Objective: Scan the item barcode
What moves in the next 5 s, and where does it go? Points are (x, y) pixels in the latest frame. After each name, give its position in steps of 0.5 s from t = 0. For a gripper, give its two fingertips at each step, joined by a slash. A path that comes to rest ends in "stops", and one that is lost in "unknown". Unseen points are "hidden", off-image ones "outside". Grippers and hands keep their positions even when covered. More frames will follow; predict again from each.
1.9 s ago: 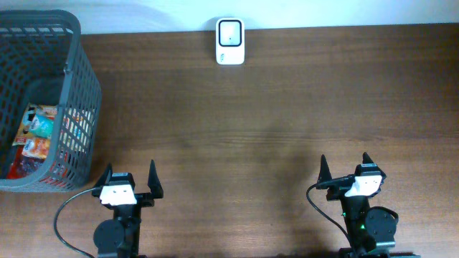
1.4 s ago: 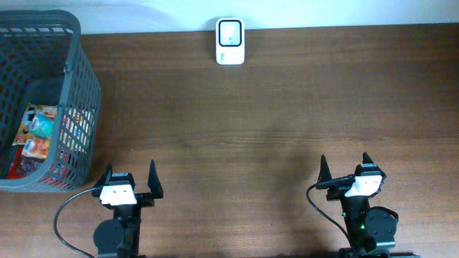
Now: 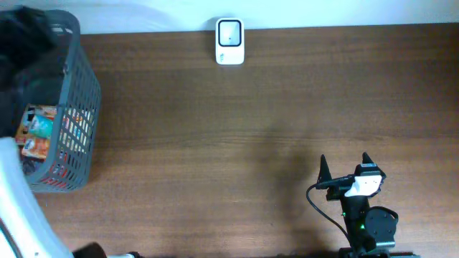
teal tissue pack: (42, 126) (43, 127) (44, 128) (66, 126) (172, 111) (254, 102) (260, 103) (264, 103) stops
orange tissue pack: (37, 148) hidden hidden hidden hidden (39, 143) (39, 143) (36, 137) (19, 98) (50, 72) (237, 95)
robot's left gripper: (5, 38)/(45, 11) (9, 113)/(31, 88) (30, 121)/(45, 105) (38, 115)/(38, 115) (147, 19)/(147, 19) (255, 91)/(272, 93) (38, 15)/outside (23, 140)/(41, 116) (43, 153)/(53, 139) (57, 31)/(58, 30) (238, 96)/(239, 96)

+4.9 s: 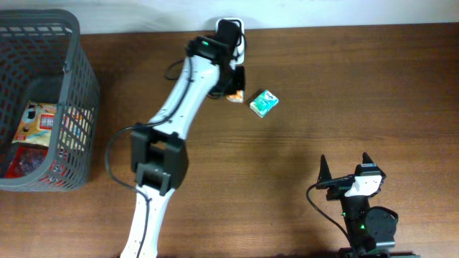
teal tissue pack: (264, 103) (270, 103) stops
orange tissue pack: (235, 93) (247, 102) (255, 107) stops
red snack bag: (30, 162) (30, 162) (30, 162) (30, 162) (76, 118) (161, 36) (231, 114) stops
grey plastic basket: (44, 101) (44, 101) (44, 101) (44, 101) (44, 101) (44, 101) (44, 101) (44, 101) (40, 90) (42, 95) (45, 100)
robot's left gripper: (233, 88)/(233, 88) (239, 97)/(270, 95) outside/(14, 39) (28, 161)/(49, 135) (21, 145)/(21, 145) (156, 34)/(156, 34) (218, 101)/(243, 102) outside/(11, 51) (49, 132)/(68, 106) (31, 109)/(42, 96) (38, 144)/(38, 144)

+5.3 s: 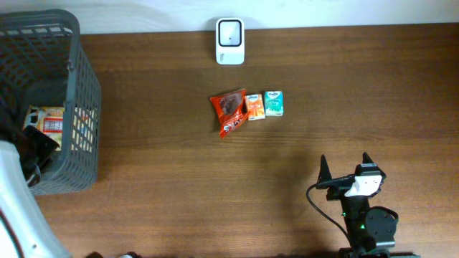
pale yellow snack bag: (52, 128) (55, 142) (55, 142) (55, 142) (55, 142) (37, 97) (218, 52) (265, 85) (303, 112) stops
grey plastic basket: (46, 102) (52, 120) stops
robot's left gripper: (40, 169)/(40, 169) (20, 179)/(20, 179) (22, 138)/(50, 107) (54, 153)/(79, 128) (72, 146)/(72, 146) (23, 86)/(23, 86) (210, 48)/(210, 48) (304, 96)/(304, 96) (289, 103)/(316, 108) (193, 47)/(234, 39) (48, 90)/(98, 66)

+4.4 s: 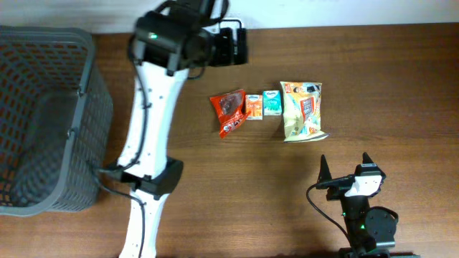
pale yellow snack bag: (303, 112) (303, 112) (303, 112) (303, 112) (303, 112) (303, 112) (309, 115) (312, 119) (312, 121) (313, 129) (314, 129)
robot's left gripper: (209, 54)/(249, 48) (89, 67)/(141, 53) (2, 127)/(40, 89) stops
robot's right gripper: (325, 156)/(363, 154) (325, 156)/(363, 154) (325, 156)/(363, 154) (302, 171)/(335, 147) (303, 123)/(337, 102) (307, 103)/(309, 103) (317, 116)/(321, 117) (319, 120)/(324, 121) (318, 139)/(323, 140) (313, 113)/(321, 114) (308, 98)/(318, 101)

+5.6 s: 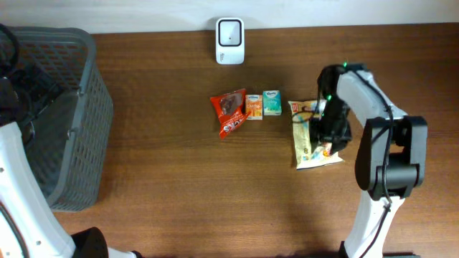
teal tissue pack: (272, 102) (272, 102) (272, 102) (272, 102) (272, 102) (271, 102) (269, 99) (268, 99) (270, 96) (281, 84) (283, 82)
orange tissue pack: (254, 107) (254, 107) (254, 107) (254, 107) (254, 107) (254, 107) (252, 106) (252, 106) (255, 104) (265, 96) (267, 93)
red snack bag: (229, 112) (229, 112) (229, 112) (229, 112) (229, 112) (229, 112) (227, 113) (224, 116) (227, 117) (252, 111) (236, 110)
pale yellow snack bag: (315, 134) (315, 134) (312, 131) (304, 123) (319, 134) (326, 137) (299, 110) (301, 110) stops
robot's right gripper: (313, 151)/(328, 153) (281, 118)/(313, 117) (296, 115)/(315, 116) (296, 89)/(296, 89) (351, 110)/(370, 127) (321, 154)/(342, 157) (289, 98)/(313, 106) (216, 96)/(244, 91) (227, 112)/(228, 112) (226, 112)/(251, 95) (235, 104)/(235, 104)

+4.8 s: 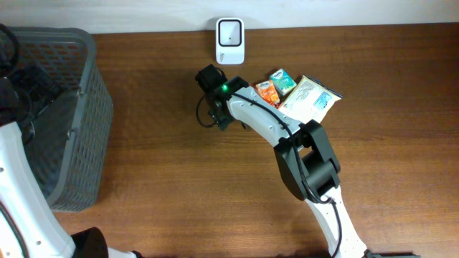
red snack bag: (255, 105) (207, 118) (227, 131) (224, 131) (220, 133) (215, 136) (231, 126) (224, 123) (222, 123) (223, 120) (248, 111)
robot's right gripper: (224, 117)/(245, 100) (195, 103)/(195, 103) (253, 83)/(271, 89) (222, 118)/(242, 116) (217, 124)/(225, 125) (201, 131)/(225, 122) (216, 121)/(241, 113) (224, 115)/(239, 117) (245, 104)/(258, 106) (219, 122)/(231, 125) (267, 101)/(275, 100)

